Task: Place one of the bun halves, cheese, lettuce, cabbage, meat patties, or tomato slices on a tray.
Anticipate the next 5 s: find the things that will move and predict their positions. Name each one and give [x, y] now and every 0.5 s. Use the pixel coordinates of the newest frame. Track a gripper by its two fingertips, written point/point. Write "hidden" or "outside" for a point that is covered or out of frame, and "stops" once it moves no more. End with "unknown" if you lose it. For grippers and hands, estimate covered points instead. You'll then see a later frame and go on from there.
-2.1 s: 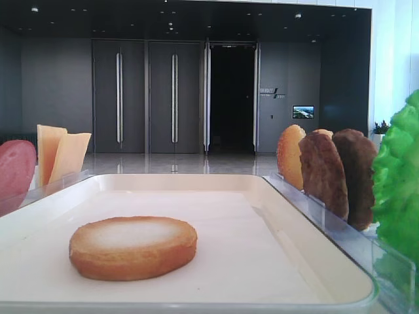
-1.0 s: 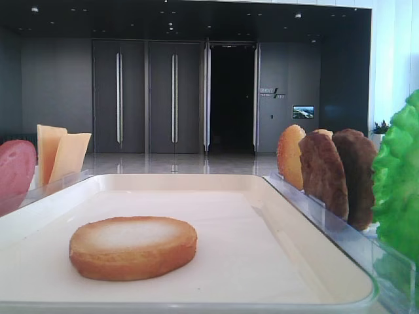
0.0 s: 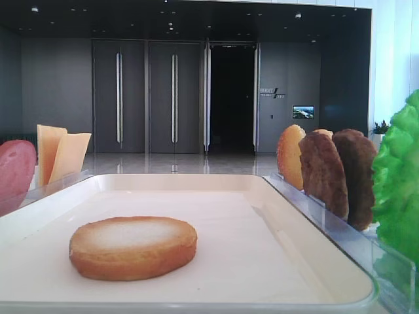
robot's right gripper: outside outside outside outside outside outside outside outside outside [416, 63]/outside [418, 98]/outside

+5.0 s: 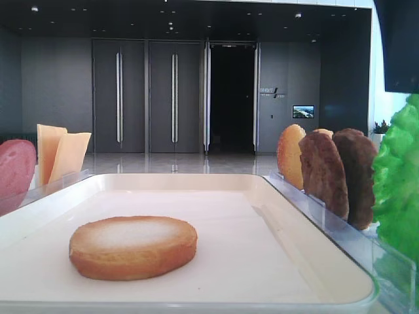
green lettuce leaf: [407, 188] [407, 188] [406, 179] [363, 106] [283, 67] [171, 60] [72, 62] [53, 115] [68, 129] [73, 152] [90, 164]
robot's right gripper: [418, 98]/outside outside outside [381, 23]/[384, 25] outside [193, 5]/[196, 8] outside [90, 47]/[92, 51] [100, 64]/[102, 67] [105, 87]/[108, 90] [119, 98]/[121, 100]

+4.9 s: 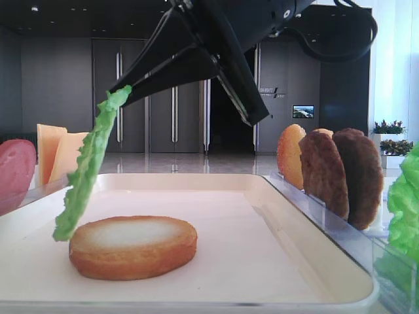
green lettuce leaf: [90, 164] [92, 164] [81, 149] [70, 126] [69, 144] [68, 163] [71, 179] [92, 180] [92, 185] [94, 188] [99, 192]
robot's right gripper: [119, 98]/[121, 100] [120, 99]/[123, 102] [109, 84]/[111, 87] [111, 65]/[113, 68] [91, 78]/[93, 82] [98, 108]/[100, 111] [109, 110]/[111, 113] [123, 114]/[125, 117] [124, 115]/[126, 118] [126, 118]/[128, 121] [131, 125]/[133, 128]

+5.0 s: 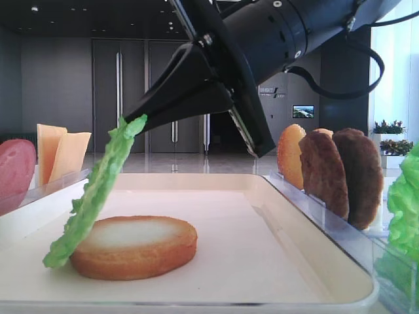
green lettuce leaf: [98, 192] [114, 183] [118, 188] [122, 195] [124, 206] [124, 217] [123, 228] [122, 233] stops
flat toasted bun half: [133, 248] [133, 248] [133, 248] [133, 248] [131, 249] [125, 251] [119, 253] [115, 254] stops
robot's right gripper: [131, 125]/[133, 128] [152, 121]/[154, 123] [157, 127]/[159, 130] [164, 138]/[171, 146] [157, 127]/[176, 153] [142, 124]/[174, 165] [162, 149]/[206, 196] [193, 73]/[237, 117] [295, 48]/[339, 67] [409, 62]/outside outside

